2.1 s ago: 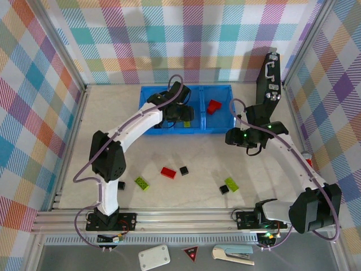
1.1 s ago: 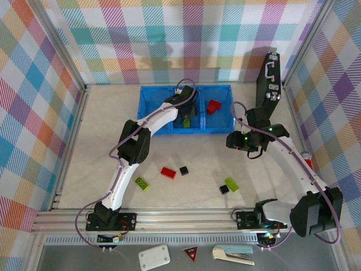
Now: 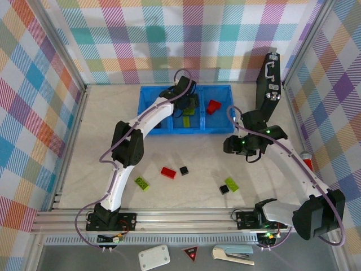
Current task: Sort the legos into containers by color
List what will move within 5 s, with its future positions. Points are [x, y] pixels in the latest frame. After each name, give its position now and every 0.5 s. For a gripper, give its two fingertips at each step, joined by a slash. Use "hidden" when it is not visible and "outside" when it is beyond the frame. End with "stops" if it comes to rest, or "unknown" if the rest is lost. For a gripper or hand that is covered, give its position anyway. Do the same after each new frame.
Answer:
lime green lego brick: [232, 184] [232, 184] [232, 184] [232, 184] [232, 184] [232, 184] [230, 178] [227, 168] [224, 158] [204, 139] [186, 121]
robot's left gripper: [180, 103]/[193, 101] [168, 109]/[182, 107] [139, 119]/[153, 117] [131, 129]/[144, 128] stops
robot's right gripper: [226, 149]/[236, 150] [217, 161]/[227, 161] [217, 178]/[227, 178] [224, 184]/[235, 185] [224, 178]/[239, 190] [227, 175]/[239, 190] [226, 177]/[236, 191] [230, 177]/[238, 188] [219, 155]/[230, 162] [193, 131]/[205, 132] [187, 131]/[192, 122]

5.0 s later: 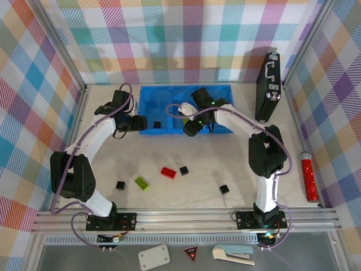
lime green lego brick: [186, 121] [181, 113] [179, 116] [178, 119] stops
robot's left gripper: [130, 127]/[143, 126] [129, 127]/[143, 126] [129, 127]/[143, 125] [129, 126]/[143, 125] [129, 128]/[143, 127] [133, 140]/[146, 138] [146, 156]/[159, 156] [150, 160]/[164, 160] [172, 163]/[185, 164] [177, 168]/[189, 168] [179, 170]/[188, 170]
robot's right gripper: [187, 131]/[193, 122] [180, 116]/[181, 105] [179, 121]/[179, 110] [178, 123]/[178, 109] [181, 125]/[183, 112] [182, 151]/[184, 139] [188, 163]/[191, 152] [188, 179]/[189, 168] [201, 162]/[206, 153] [213, 152]/[221, 145] [213, 153]/[221, 145]

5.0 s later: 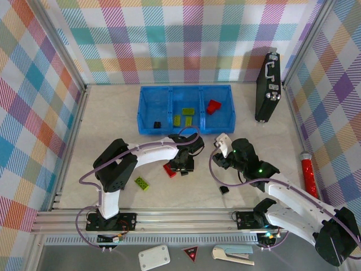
small black lego brick: [184, 172] [184, 169] [179, 161] [161, 135] [157, 116] [156, 113] [158, 119] stops
robot's left gripper: [179, 170]/[188, 170] [181, 169]/[188, 169] [176, 158]/[183, 158] [156, 133]/[162, 132] [154, 111]/[160, 111] [153, 112]/[159, 112] [154, 117]/[161, 117] [154, 116]/[161, 116] [148, 114]/[157, 113] [130, 122]/[140, 121] [115, 130]/[125, 128]
robot's right gripper: [213, 153]/[221, 146] [213, 153]/[221, 146] [213, 153]/[221, 146] [214, 152]/[222, 145] [219, 153]/[227, 146] [221, 155]/[229, 149] [219, 156]/[229, 149] [218, 158]/[229, 151] [214, 159]/[226, 156] [184, 163]/[196, 160] [166, 164]/[178, 161]

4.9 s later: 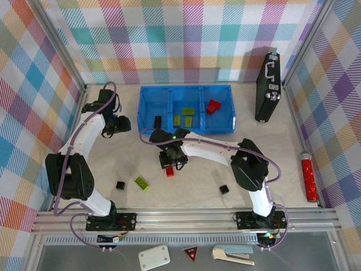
red lego brick: [169, 169] [169, 169] [169, 169] [169, 169] [174, 165] [192, 156] [212, 133] [215, 119] [217, 116] stops
robot's right gripper: [167, 164]/[178, 161] [164, 165]/[175, 163] [164, 167]/[173, 166] [166, 167]/[172, 166] [171, 163]/[177, 161] [189, 153]/[195, 152] [208, 132]/[214, 131] [213, 115]/[218, 115] [216, 113]/[221, 113] [214, 114]/[222, 113] [215, 110]/[223, 110]

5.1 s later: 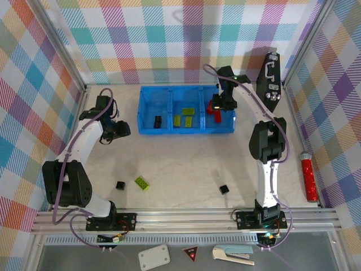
lime green lego brick: [142, 183] [142, 183] [142, 183] [142, 183] [144, 183] [146, 179] [162, 159] [178, 140] [183, 124] [189, 118] [193, 120]
robot's left gripper: [116, 136]/[126, 133] [123, 162]/[134, 159] [131, 179]/[143, 175] [136, 184]/[146, 180] [139, 185]/[147, 183] [143, 179]/[150, 177] [158, 160]/[165, 159] [177, 140]/[183, 140] [183, 119]/[189, 118] [189, 118]/[194, 117] [192, 121]/[198, 120]
robot's right gripper: [215, 109]/[224, 109] [215, 121]/[223, 121] [217, 121]/[226, 120] [218, 121]/[227, 121] [218, 121]/[227, 120] [220, 122]/[229, 122] [224, 133]/[233, 133] [229, 141]/[239, 141] [232, 142]/[242, 143] [234, 143]/[243, 143] [236, 143]/[245, 144]

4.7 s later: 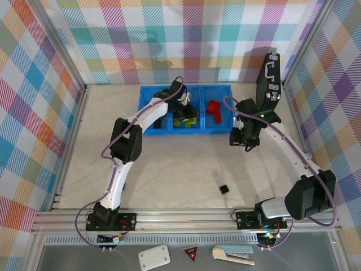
small black lego brick: [224, 190] [224, 190] [224, 190] [224, 190] [224, 190] [224, 190] [221, 186] [203, 169] [186, 152] hidden hidden
robot's left gripper: [191, 118]/[196, 117] [192, 121]/[198, 119] [189, 113]/[196, 112] [175, 120]/[183, 119] [156, 127]/[164, 125] [151, 128]/[160, 126] [150, 128]/[159, 126] [137, 128]/[146, 125] [117, 136]/[126, 133] [114, 141]/[123, 138] [114, 141]/[122, 137]
robot's right gripper: [234, 143]/[244, 143] [236, 144]/[246, 145] [234, 145]/[244, 146] [227, 159]/[236, 159] [218, 175]/[228, 174] [219, 191]/[229, 189] [218, 192]/[226, 191] [210, 184]/[218, 183] [184, 160]/[192, 158] [163, 138]/[169, 136] [149, 126]/[155, 124]

